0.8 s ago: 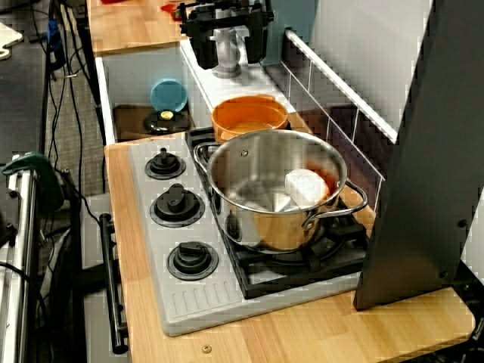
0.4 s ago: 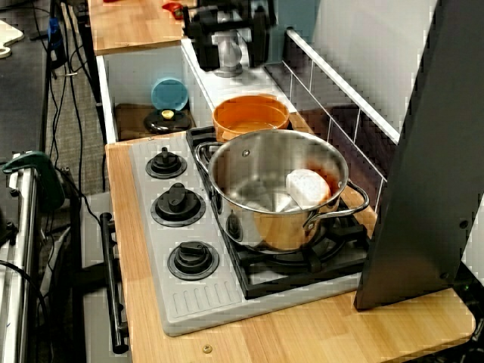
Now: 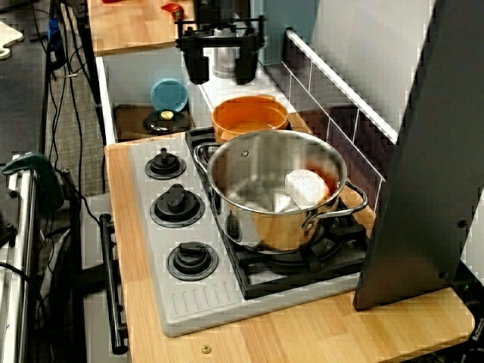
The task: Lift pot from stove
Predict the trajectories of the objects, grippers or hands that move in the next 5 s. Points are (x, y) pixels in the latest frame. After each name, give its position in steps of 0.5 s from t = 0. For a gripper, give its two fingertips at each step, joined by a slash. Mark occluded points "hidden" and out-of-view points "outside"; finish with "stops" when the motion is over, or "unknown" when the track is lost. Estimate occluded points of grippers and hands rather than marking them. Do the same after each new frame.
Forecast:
black robot gripper: (200, 82)/(244, 83) (207, 86)/(247, 90) (215, 89)/(249, 97) (223, 92)/(252, 104) (218, 81)/(245, 93) (209, 72)/(235, 83) (195, 92)/(224, 99) (188, 102)/(221, 104) (187, 104)/(222, 100) (193, 114)/(230, 109) (201, 124)/(234, 119)

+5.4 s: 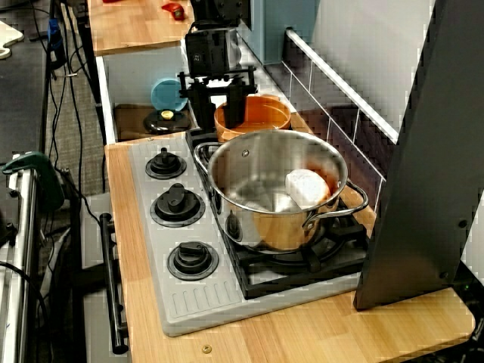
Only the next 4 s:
orange plastic pot: (253, 123) (250, 130) (261, 115) hidden hidden hidden (274, 1) (282, 2) (288, 3)
large steel pot: (277, 189) (277, 189) (279, 195) (281, 199) stops
white and orange toy food: (308, 189) (308, 189) (311, 194) (313, 198) stops
black robot gripper: (207, 130)/(233, 126) (209, 132)/(220, 134) (216, 114)/(230, 111) outside outside outside outside outside outside

